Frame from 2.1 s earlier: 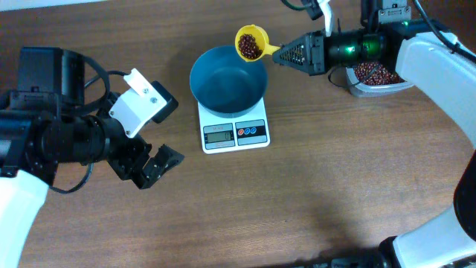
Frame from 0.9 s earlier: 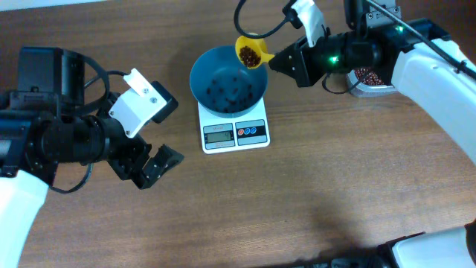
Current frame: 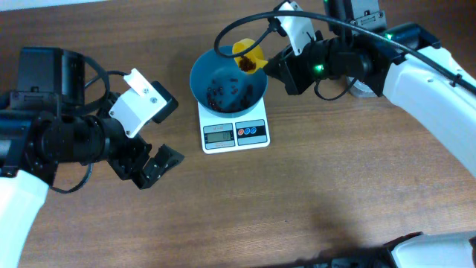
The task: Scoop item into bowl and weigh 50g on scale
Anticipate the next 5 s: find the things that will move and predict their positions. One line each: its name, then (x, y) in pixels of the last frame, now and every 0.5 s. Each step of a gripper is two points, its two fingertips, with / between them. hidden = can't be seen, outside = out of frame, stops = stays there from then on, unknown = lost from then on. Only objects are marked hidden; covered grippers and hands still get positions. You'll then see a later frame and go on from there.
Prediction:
yellow measuring scoop: (257, 60) (258, 57) (258, 53) (257, 51) (253, 51) (248, 55) (315, 20) hidden (402, 65) (397, 70) (394, 68)
robot's right gripper: (266, 69)/(266, 68) (266, 66)/(266, 66) (268, 64)/(269, 64) (265, 62)/(265, 62) (261, 64)/(261, 64) (256, 64)/(256, 64) (317, 31)/(317, 31) (423, 68)/(423, 68) (405, 73)/(405, 73) (379, 81)/(379, 81) (387, 80)/(387, 80)

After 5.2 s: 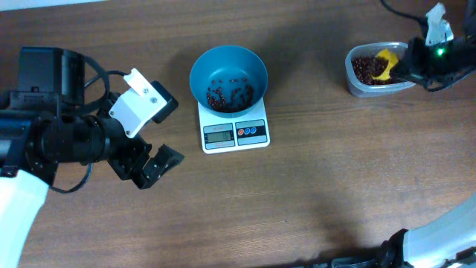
yellow measuring scoop: (393, 67) (397, 56) (401, 44) (323, 43) (253, 47) (248, 46) (245, 47) (245, 52) (250, 53) hidden (391, 69)
robot's right gripper: (391, 74)/(392, 74) (394, 72)/(394, 72) (409, 58)/(409, 58) (328, 49)/(328, 49) (258, 61)/(258, 61) (257, 49)/(257, 49) (261, 53)/(261, 53) (255, 60)/(255, 60) (260, 54)/(260, 53) (375, 5)/(375, 5) (388, 87)/(388, 87)

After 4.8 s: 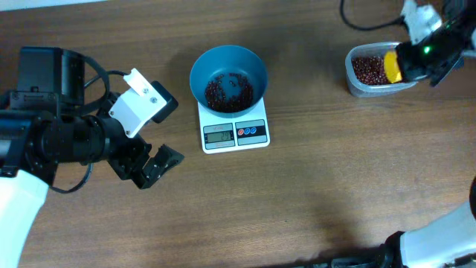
yellow measuring scoop: (400, 67) (378, 72) (384, 65) (390, 57) (342, 45) (274, 36) (255, 34) (250, 42) (256, 58) (261, 57) (256, 60)
robot's right gripper: (404, 73)/(404, 73) (369, 82)/(369, 82) (394, 76)/(394, 76) (398, 70)/(398, 71) (347, 53)/(347, 53) (287, 45)/(287, 45) (272, 41)/(272, 41) (255, 49)/(255, 49) (270, 68)/(270, 68) (269, 63)/(269, 63) (263, 69)/(263, 68)

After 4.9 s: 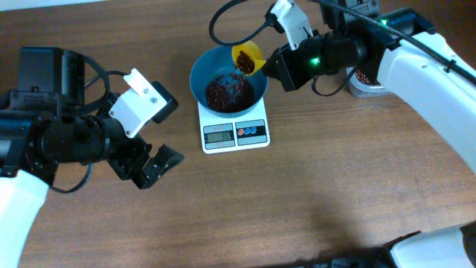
yellow measuring scoop: (257, 61) (255, 57) (259, 57) (258, 54) (256, 61) (255, 63) (256, 62) (256, 58) (259, 56) (260, 54) (254, 50)
robot's right gripper: (264, 69)/(264, 69) (263, 68)/(263, 68) (266, 66)/(266, 65) (264, 61)/(265, 61) (262, 69)/(262, 69) (262, 70)/(262, 70) (263, 70)/(263, 70) (263, 65)/(263, 65) (265, 64)/(265, 64) (265, 61)/(265, 61) (260, 58)/(260, 58)

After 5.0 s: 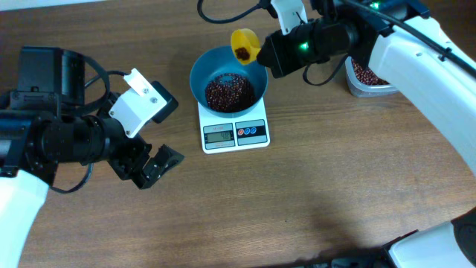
yellow measuring scoop: (254, 50) (258, 52) (260, 54) (251, 45) (254, 50) (254, 51) (255, 52) (256, 52) (276, 52) (327, 51) (378, 51)
robot's right gripper: (260, 58)/(260, 58) (263, 61)/(264, 61) (263, 58)/(263, 58) (257, 61)/(257, 61) (250, 52)/(250, 52) (249, 51)/(249, 51) (259, 60)/(259, 60) (259, 60)/(259, 60) (259, 60)/(259, 60) (273, 35)/(274, 35) (376, 46)/(376, 47)

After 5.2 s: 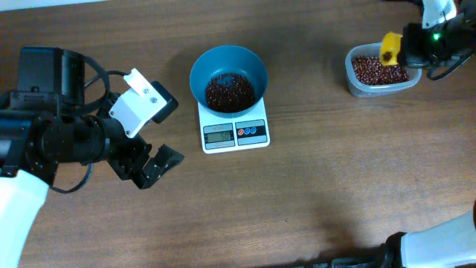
yellow measuring scoop: (399, 51) (419, 51) hidden hidden (456, 124) (402, 128) (400, 135) (405, 139) stops
robot's right gripper: (400, 59)/(400, 59) (424, 59)/(424, 59) (418, 55)/(420, 55) outside (444, 136)/(444, 136) (391, 129)/(394, 133) (381, 122)/(397, 150) (388, 139)/(424, 164) (418, 47)/(454, 76) (392, 76)/(440, 89) (371, 124)/(426, 114)

